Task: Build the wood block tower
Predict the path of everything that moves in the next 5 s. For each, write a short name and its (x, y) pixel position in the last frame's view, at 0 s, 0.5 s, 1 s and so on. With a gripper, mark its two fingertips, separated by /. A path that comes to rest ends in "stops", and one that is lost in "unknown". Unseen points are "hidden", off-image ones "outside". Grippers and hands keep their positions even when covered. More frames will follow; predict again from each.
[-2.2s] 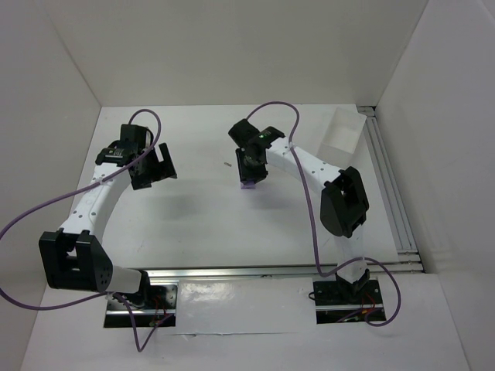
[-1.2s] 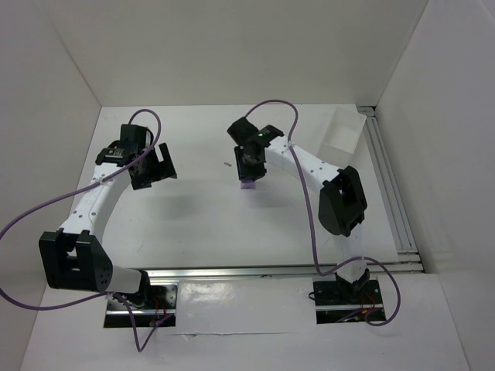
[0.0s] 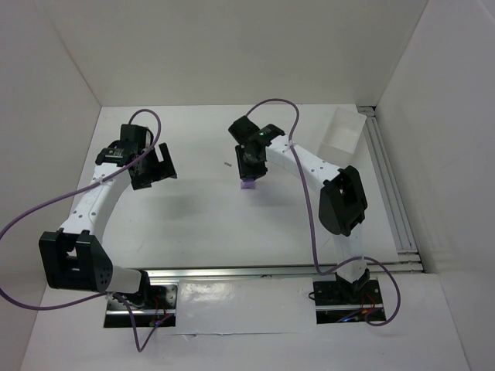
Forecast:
purple wood cube: (248, 178) (248, 176) (254, 173) (250, 156) (247, 160) (247, 161) stops
robot's right gripper: (245, 179)/(253, 178) (246, 178)/(253, 177) (252, 177)/(260, 176) (245, 155)/(254, 154) (244, 160)/(252, 159) (244, 161)/(252, 160) (245, 163)/(253, 162) (245, 163)/(253, 162) (244, 164)/(252, 163) stops

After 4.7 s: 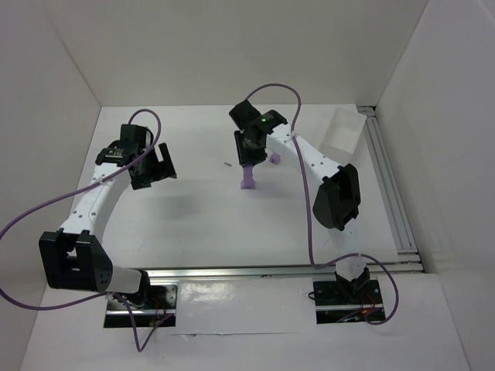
robot's right gripper: (244, 166)/(252, 164) (243, 167)/(253, 166) (242, 165)/(253, 164) (241, 166)/(253, 164) (240, 166)/(254, 164) (239, 168)/(253, 165) (238, 168)/(252, 166) (233, 156)/(255, 153) (275, 135)/(296, 140) (268, 152)/(285, 159) (267, 157)/(280, 163)

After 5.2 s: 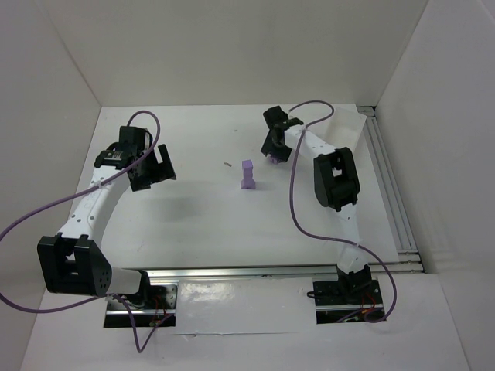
small purple wood block: (274, 158) (273, 158) (272, 141) (254, 141) (256, 149) (262, 160) (277, 180) (285, 190) (284, 189) (283, 179) (275, 165)
robot's right gripper: (267, 156)/(279, 161) (270, 158)/(277, 160) (269, 140)/(276, 142) (249, 140)/(258, 140) (248, 151)/(257, 150) (281, 163)/(289, 163) (281, 187)/(289, 187) (281, 190)/(289, 190) (280, 190)/(290, 190) (280, 190)/(287, 190) (275, 156)/(283, 156)

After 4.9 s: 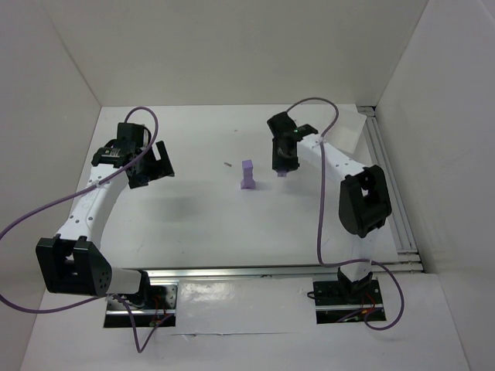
small purple wood block: (282, 172) (253, 137) (251, 151) (248, 158) stops
robot's right gripper: (278, 170)/(286, 170) (250, 135)/(259, 135) (248, 150)/(256, 149) (244, 158)/(252, 157) stops

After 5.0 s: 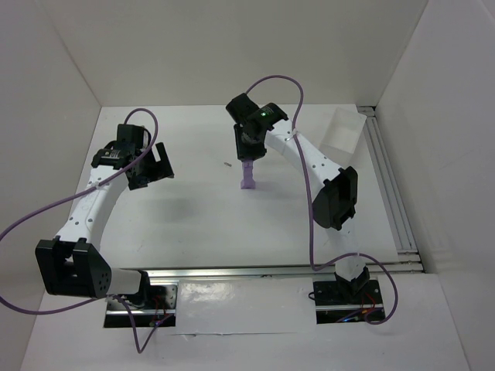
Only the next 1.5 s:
robot's right gripper: (243, 160)/(252, 159) (240, 161)/(256, 159) (241, 151)/(267, 149) (310, 155)/(335, 165)

